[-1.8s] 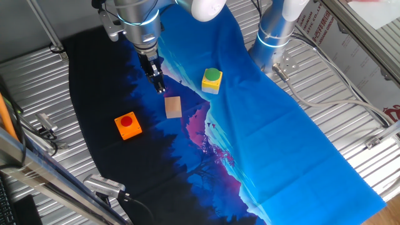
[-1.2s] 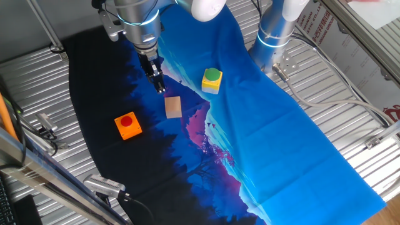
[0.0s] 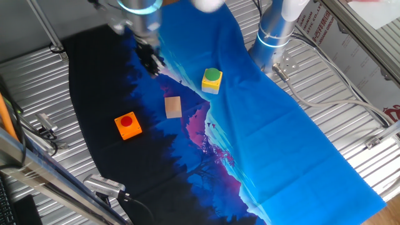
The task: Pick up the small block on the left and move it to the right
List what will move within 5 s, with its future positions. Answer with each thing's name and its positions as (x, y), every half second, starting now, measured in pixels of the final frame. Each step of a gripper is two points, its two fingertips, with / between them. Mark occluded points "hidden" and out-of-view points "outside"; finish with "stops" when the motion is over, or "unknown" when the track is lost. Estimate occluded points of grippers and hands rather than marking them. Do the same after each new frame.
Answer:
gripper: (155, 78)/(152, 75) (156, 86)/(156, 85) (160, 92)/(156, 83) (162, 102)/(158, 82) (163, 103)/(158, 81) (164, 103)/(157, 82) (166, 100)/(155, 86) (167, 98)/(155, 89) (173, 99)/(162, 91) (182, 107)/(173, 98) (183, 108)/(174, 96)

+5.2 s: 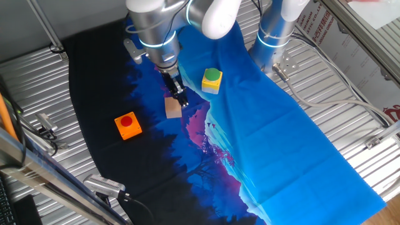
gripper: (184, 106)/(174, 92) (186, 105)/(173, 93) (190, 102)/(172, 96) (191, 98)/(171, 100) (185, 96)/(165, 103) (182, 98)/(162, 104) (182, 102)/(162, 105) (183, 105)/(163, 104) (186, 108)/(166, 105) stops

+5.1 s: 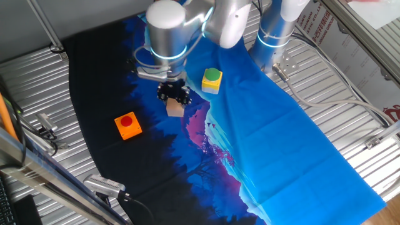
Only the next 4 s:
wooden block: (176, 106) (175, 100) (180, 97) (190, 98) (202, 108) (207, 114) (206, 126) (204, 132) (204, 132)
gripper: (182, 106)/(168, 104) (182, 100)/(167, 96) (189, 95)/(174, 90) (195, 99)/(181, 92) (206, 109)/(195, 99) (214, 118)/(204, 106) (216, 117)/(204, 105) (218, 121)/(200, 103) (219, 119)/(200, 103)

